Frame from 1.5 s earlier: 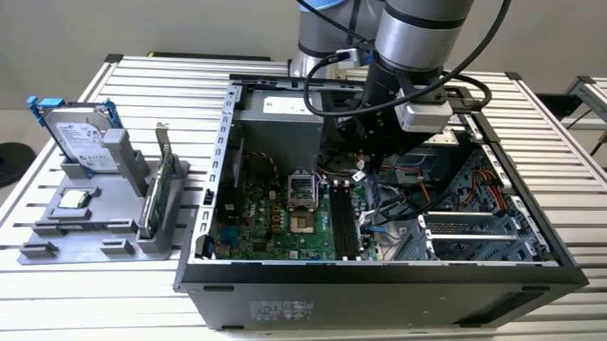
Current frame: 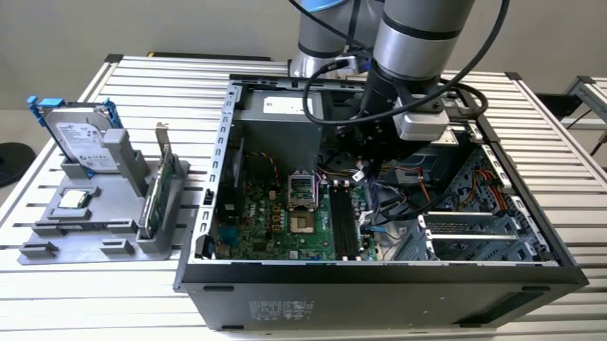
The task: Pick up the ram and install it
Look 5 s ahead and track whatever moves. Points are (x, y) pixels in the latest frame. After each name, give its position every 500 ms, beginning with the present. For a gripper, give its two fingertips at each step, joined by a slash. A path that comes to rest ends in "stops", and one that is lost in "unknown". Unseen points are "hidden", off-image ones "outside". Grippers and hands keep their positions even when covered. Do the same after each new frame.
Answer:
RAM stick: (371, 189) (370, 191) (369, 193) (368, 196) (367, 199) (366, 202) (365, 206) (364, 209) (363, 211) (362, 213) (361, 216)
gripper: (370, 174)/(370, 174) (369, 176)/(369, 176) (367, 179)/(367, 179) (366, 180)/(366, 180) (365, 183)/(365, 183) (363, 187)/(363, 187) (362, 191)/(362, 191) (361, 194)/(361, 194) (361, 196)/(361, 196) stops

